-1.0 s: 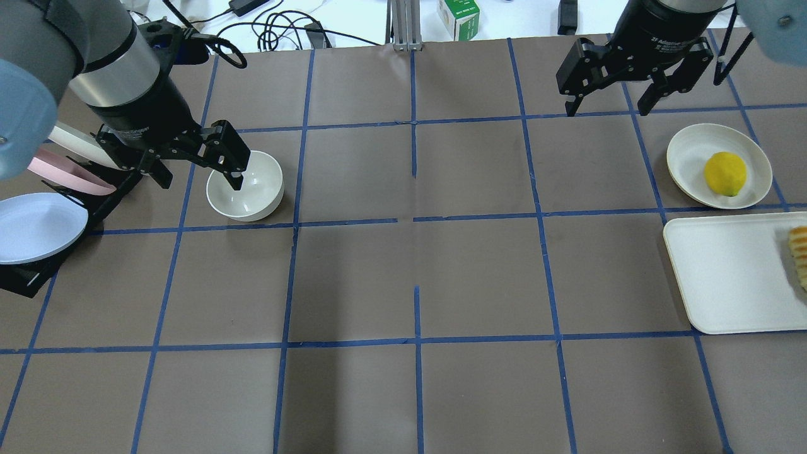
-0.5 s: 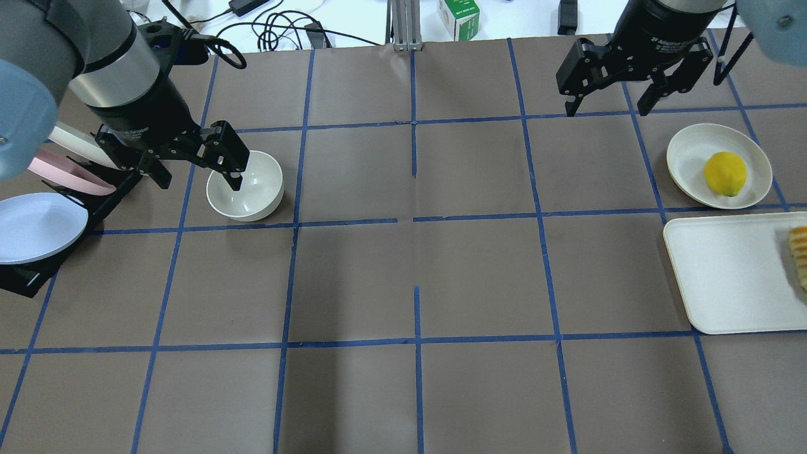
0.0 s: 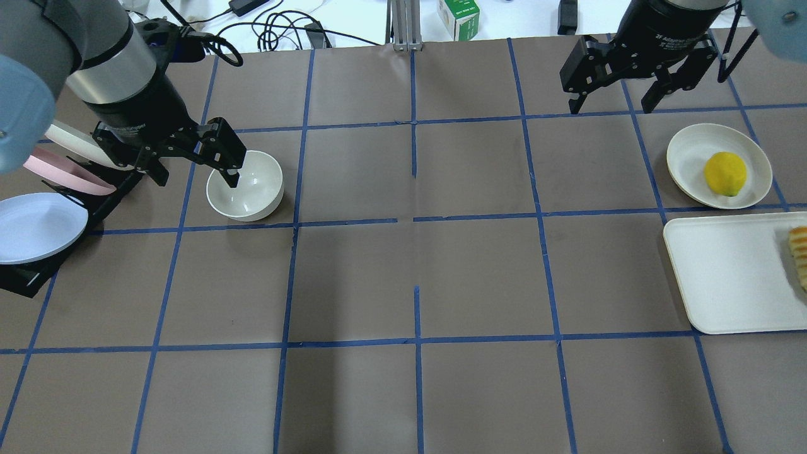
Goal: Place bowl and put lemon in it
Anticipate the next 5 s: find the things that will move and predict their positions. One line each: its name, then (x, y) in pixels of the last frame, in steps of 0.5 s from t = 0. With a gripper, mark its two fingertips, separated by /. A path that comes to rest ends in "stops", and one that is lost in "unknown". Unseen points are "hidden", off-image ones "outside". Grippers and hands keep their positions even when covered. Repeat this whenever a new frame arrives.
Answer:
white bowl: (246, 187) (246, 187) (246, 187) (246, 187) (246, 187) (246, 186) (249, 177) (285, 166) (359, 151) (412, 173) (417, 199)
yellow lemon: (725, 173) (725, 173) (725, 173) (726, 173) (727, 173) (730, 171) (761, 153) (774, 141) (765, 136) (715, 131) (612, 146)
robot's left gripper: (160, 179)/(224, 178) (128, 157)/(191, 151) (154, 142)/(208, 137) (171, 155)/(218, 150) (190, 173)/(232, 170) (203, 185)/(239, 184) (219, 184)/(226, 183) (233, 161)/(233, 161) (318, 158)/(318, 158) (380, 193)/(380, 193) (383, 213)/(383, 213)
robot's right gripper: (586, 107)/(652, 106) (718, 116)/(782, 114) (744, 165)/(796, 159) (722, 183)/(766, 175) (712, 183)/(752, 175) (716, 182)/(742, 177) (740, 164)/(768, 159) (774, 158)/(806, 152) (752, 150)/(787, 145) (667, 140)/(704, 139) (581, 150)/(617, 152)

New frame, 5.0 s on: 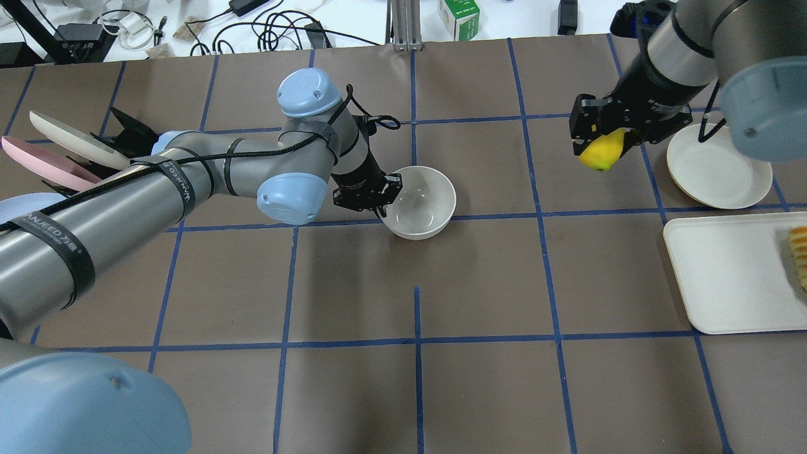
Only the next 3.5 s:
yellow lemon: (603, 148) (524, 164) (458, 188) (422, 203) (416, 209) stops
robot's left gripper: (383, 213)/(383, 213) (361, 208)/(383, 202) (288, 159)/(336, 151) (221, 132)/(276, 126) (191, 138)/(253, 132) (180, 144)/(243, 138) (176, 147)/(240, 140) (164, 146)/(228, 139)
robot's right gripper: (575, 150)/(610, 153) (505, 166)/(539, 167) (440, 189)/(470, 188) (405, 208)/(433, 206) (400, 219)/(436, 215) (418, 188)/(468, 184) (507, 151)/(571, 152) (553, 147)/(623, 147)

